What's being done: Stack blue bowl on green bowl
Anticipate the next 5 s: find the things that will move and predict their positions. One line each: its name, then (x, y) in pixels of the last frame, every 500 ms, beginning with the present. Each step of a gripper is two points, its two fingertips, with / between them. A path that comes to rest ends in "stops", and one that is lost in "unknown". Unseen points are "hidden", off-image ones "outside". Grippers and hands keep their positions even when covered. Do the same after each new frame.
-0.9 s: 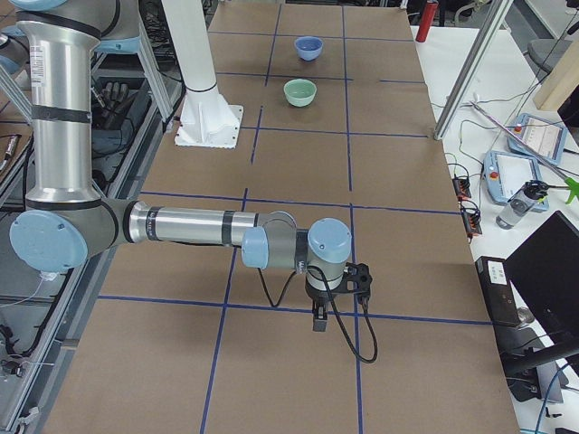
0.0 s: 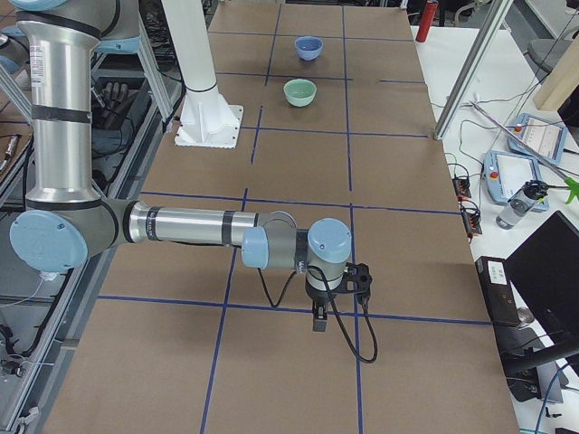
blue bowl: (308, 48) (308, 48) (309, 48) (309, 48) (309, 48) (308, 56) (305, 67) (302, 79) (301, 85) stops
left gripper: outside outside (313, 31)/(313, 28) (312, 35)/(312, 32) (311, 39)/(311, 36) (308, 48)/(308, 45) (304, 59)/(304, 56) (300, 70)/(300, 67) (298, 76)/(299, 73) (299, 73)/(300, 70) (305, 55)/(305, 52)

